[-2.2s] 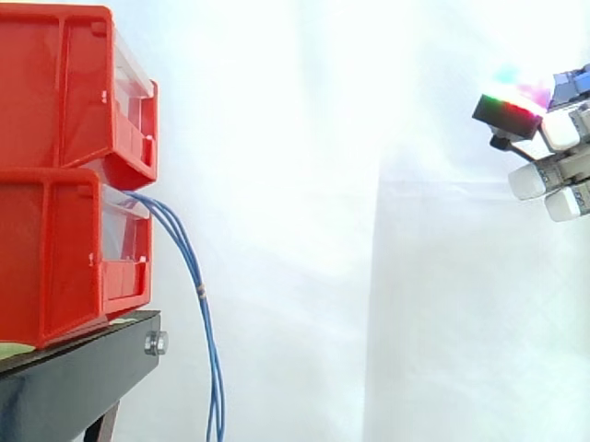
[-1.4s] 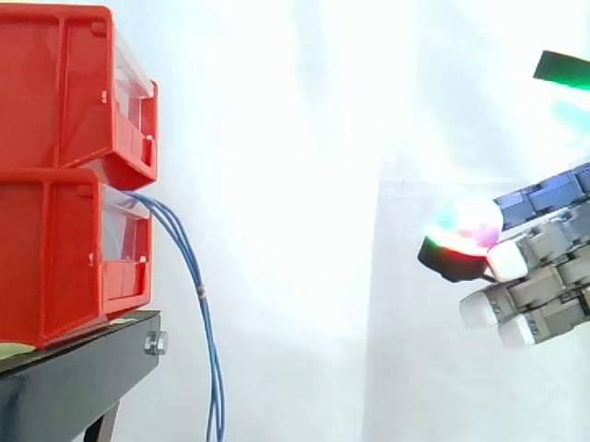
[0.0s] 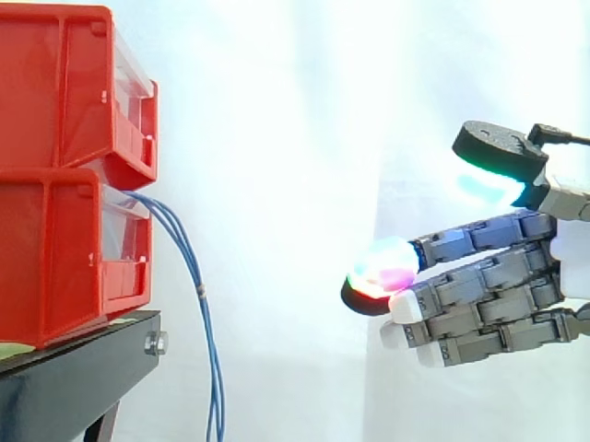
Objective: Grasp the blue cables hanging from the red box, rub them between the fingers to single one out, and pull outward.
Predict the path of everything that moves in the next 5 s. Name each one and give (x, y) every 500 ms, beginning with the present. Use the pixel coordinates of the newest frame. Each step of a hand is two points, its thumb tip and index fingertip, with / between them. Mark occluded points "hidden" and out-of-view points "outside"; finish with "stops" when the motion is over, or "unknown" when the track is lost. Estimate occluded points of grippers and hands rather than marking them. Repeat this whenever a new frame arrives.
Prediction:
bundle of blue cables: (201, 291) (201, 291) (201, 291) (201, 291) (203, 291) (211, 290) (219, 288) (225, 288) (230, 289) (233, 286) (244, 285)
five-fingered robot hand: (456, 173)/(356, 273) (427, 247)/(336, 350) (327, 361)/(251, 440) (287, 334)/(195, 415) (255, 312)/(148, 397) (253, 304)/(142, 404) (250, 281)/(146, 378) (235, 261)/(154, 337) (232, 256)/(165, 322) (235, 261)/(177, 325) (236, 259)/(183, 311)

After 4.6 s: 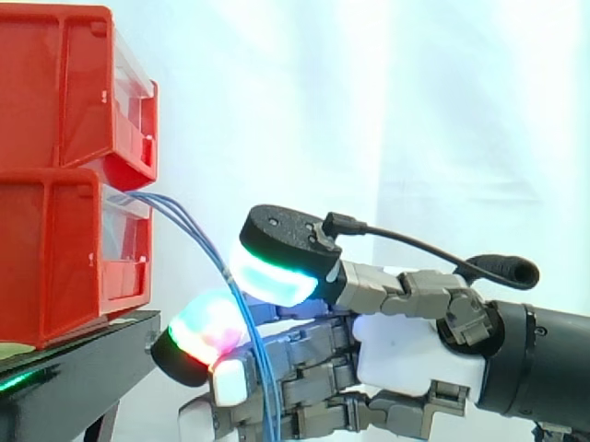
bundle of blue cables: (233, 285) (246, 285) (259, 284) (284, 269) (286, 244) (286, 244) (287, 243) (289, 242) (298, 238) (294, 237) (293, 237)
five-fingered robot hand: (235, 262)/(179, 326) (236, 258)/(183, 308) (257, 262)/(203, 314) (274, 229)/(222, 288) (260, 192)/(214, 250) (253, 192)/(211, 245) (253, 198)/(214, 244) (254, 204)/(217, 243) (259, 184)/(223, 238) (253, 190)/(223, 238) (254, 199)/(223, 239)

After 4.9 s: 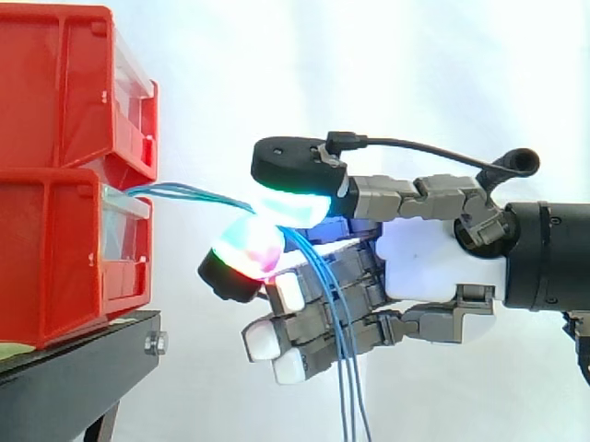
five-fingered robot hand: (254, 200)/(223, 239) (254, 197)/(223, 238) (254, 194)/(223, 236) (258, 192)/(223, 236) (260, 192)/(223, 237) (256, 197)/(225, 239) (256, 183)/(224, 238) (256, 165)/(222, 237) (254, 191)/(221, 239) (256, 191)/(217, 242) (259, 188)/(216, 246)

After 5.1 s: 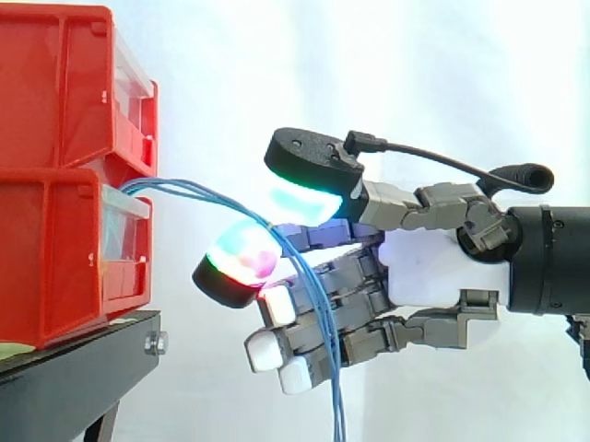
bundle of blue cables: (283, 244) (286, 254) (293, 260) (292, 258) (292, 246) (292, 246) (292, 243) (291, 240) (290, 238) (284, 257) (278, 276)
five-fingered robot hand: (260, 187)/(217, 247) (258, 219)/(220, 259) (261, 218)/(222, 263) (266, 218)/(224, 261) (264, 197)/(226, 251) (260, 194)/(226, 251) (263, 194)/(225, 247) (267, 194)/(223, 242) (270, 194)/(222, 238) (284, 235)/(239, 275) (298, 275)/(255, 312)

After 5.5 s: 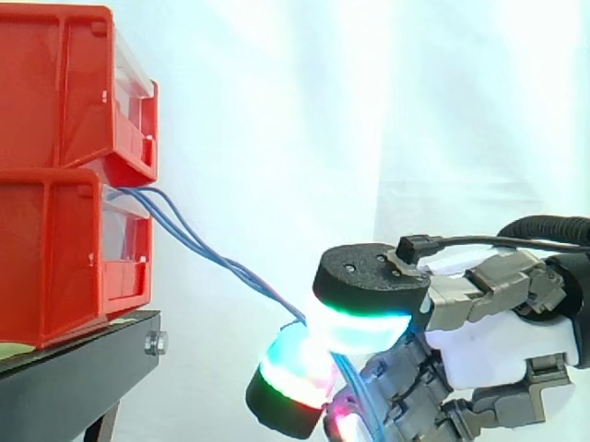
bundle of blue cables: (272, 295) (274, 300) (273, 298) (273, 295) (272, 291) (268, 297) (265, 302) (250, 301) (239, 299) (248, 289) (261, 271)
five-fingered robot hand: (313, 315)/(272, 350) (299, 298)/(270, 349) (296, 290)/(267, 342) (295, 285)/(263, 333) (295, 280)/(259, 324) (295, 289)/(260, 329) (296, 298)/(261, 333) (294, 299)/(260, 335) (296, 304)/(263, 342) (312, 276)/(282, 317) (329, 237)/(299, 280)

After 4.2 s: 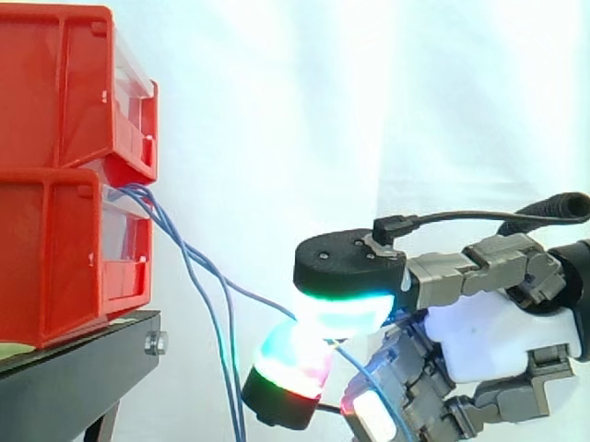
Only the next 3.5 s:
bundle of blue cables: (238, 300) (254, 282) (265, 263) (266, 268) (258, 265) (261, 265) stops
five-fingered robot hand: (299, 309)/(266, 347) (322, 253)/(292, 296) (335, 227)/(304, 270) (342, 236)/(314, 278) (336, 225)/(307, 266) (336, 226)/(307, 268) (337, 228)/(309, 271) (340, 235)/(311, 276)

